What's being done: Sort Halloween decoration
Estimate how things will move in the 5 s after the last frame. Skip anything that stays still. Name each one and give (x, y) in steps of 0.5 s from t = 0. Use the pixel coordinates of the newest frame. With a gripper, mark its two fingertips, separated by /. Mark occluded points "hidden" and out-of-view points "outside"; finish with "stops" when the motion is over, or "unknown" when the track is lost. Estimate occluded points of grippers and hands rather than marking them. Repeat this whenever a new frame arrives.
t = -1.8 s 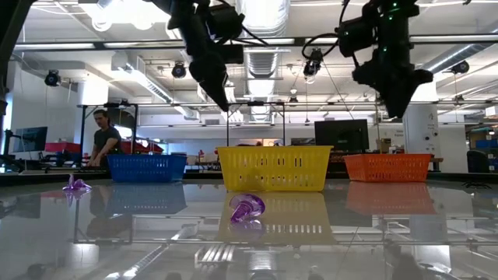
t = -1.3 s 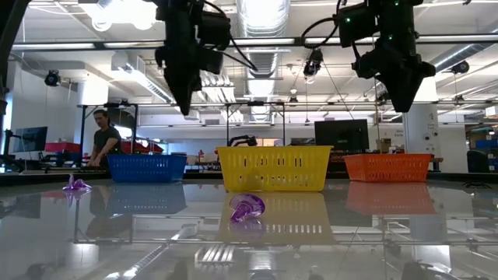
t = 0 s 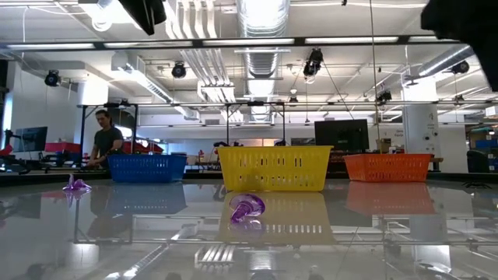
small white skull: hidden hidden hidden hidden hidden hidden hidden hidden (335, 146) (331, 158) (326, 171)
robot's left gripper: (151, 33)/(147, 28) (149, 31)/(146, 27) (150, 33)/(147, 28) (150, 33)/(147, 28) (152, 32)/(149, 27) (152, 32)/(149, 27) (155, 31)/(152, 26) (155, 31)/(152, 26) (145, 34)/(142, 29) (143, 35)/(140, 30) (138, 43)/(135, 39)
robot's right gripper: outside outside outside outside outside outside outside (433, 122)/(434, 122) (340, 113)/(341, 113) (313, 116)/(313, 116) (336, 133)/(339, 134)

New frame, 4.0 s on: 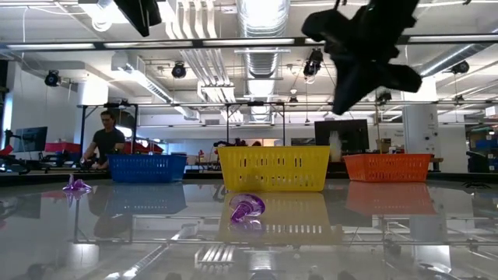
small white skull: (335, 146) (331, 158) (326, 171) (321, 183) (321, 183) (321, 183) (319, 183) (318, 184) (319, 184) (328, 184) (328, 184)
robot's left gripper: (145, 34)/(142, 29) (143, 35)/(140, 30) (138, 43)/(135, 39) (137, 43)/(133, 39) (136, 43)/(133, 39) stops
robot's right gripper: (340, 113)/(341, 113) (313, 116)/(313, 116) (336, 133)/(339, 134) (330, 157)/(336, 158) (319, 153)/(324, 155) (328, 158)/(335, 160) (324, 174)/(334, 178) (320, 177)/(330, 181) (325, 183)/(335, 187) (328, 168)/(338, 172) (325, 174)/(336, 178)

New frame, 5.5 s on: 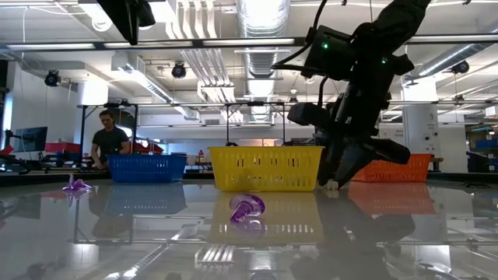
small white skull: (331, 184) (327, 157) (322, 131) hidden hidden hidden hidden hidden hidden hidden hidden
robot's left gripper: (133, 44)/(130, 40) (134, 43)/(130, 40) (134, 43)/(131, 40) (137, 42)/(134, 39) (137, 52)/(133, 48) (135, 50)/(132, 47) (140, 53)/(134, 47) (136, 53)/(131, 47) stops
robot's right gripper: (329, 192)/(339, 195) (334, 188)/(335, 188) (324, 127)/(324, 127) (286, 120)/(286, 121) (348, 102)/(349, 102) (402, 105)/(406, 104) (477, 122)/(480, 121) outside outside outside outside

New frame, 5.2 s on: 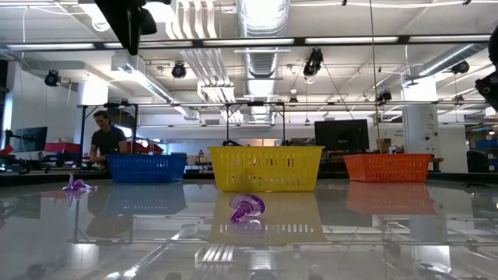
robot's left gripper: (133, 54)/(127, 47) (133, 54)/(127, 47) (127, 54)/(122, 48) (128, 54)/(121, 48) (134, 49)/(128, 43) (153, 56)/(150, 53) (133, 71)/(132, 69) (132, 64)/(131, 61) stops
robot's right gripper: outside outside outside (383, 83)/(384, 83) (279, 78)/(279, 78) (256, 86)/(256, 87) (232, 93)/(232, 94) (199, 100)/(200, 101) (174, 109)/(174, 109) (163, 138)/(164, 138) (165, 141)/(167, 144)

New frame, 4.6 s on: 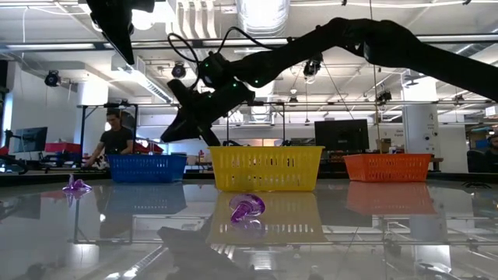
small dark decoration: hidden hidden hidden hidden hidden hidden hidden hidden hidden (308, 142) (326, 136)
robot's left gripper: (132, 64)/(132, 61) (132, 64)/(132, 61) (133, 66)/(133, 64) (131, 75)/(130, 72) (129, 72)/(129, 69) stops
robot's right gripper: (163, 139)/(164, 139) (165, 141)/(168, 145) (181, 138)/(186, 143) (239, 134)/(244, 137) (265, 155)/(271, 158) (274, 179)/(280, 180) (270, 180)/(274, 180) (277, 185)/(279, 185) (278, 181)/(278, 181) (287, 160)/(288, 160) (314, 139)/(314, 139)

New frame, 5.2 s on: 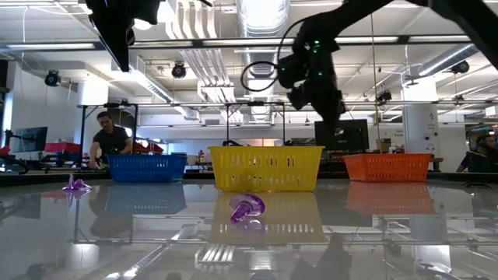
orange plastic basket: (387, 167) (387, 167) (391, 157) (391, 161) (391, 165) stops
small dark decoration: (338, 132) (364, 150) (366, 154) hidden hidden hidden hidden hidden hidden hidden hidden
robot's left gripper: (126, 71)/(125, 67) (126, 71)/(125, 67) (126, 71)/(125, 67) (126, 71)/(125, 67) (126, 71)/(125, 67) (129, 73)/(127, 70) (115, 91)/(116, 86) (76, 128)/(67, 123) (77, 159)/(65, 156) (72, 168)/(59, 167) (81, 171)/(72, 170)
robot's right gripper: (332, 136)/(332, 136) (360, 155)/(360, 155) (361, 161)/(361, 161) (359, 150)/(359, 150) (366, 149)/(366, 149) (371, 139)/(374, 139) (356, 106)/(361, 108) (350, 104)/(355, 106) stops

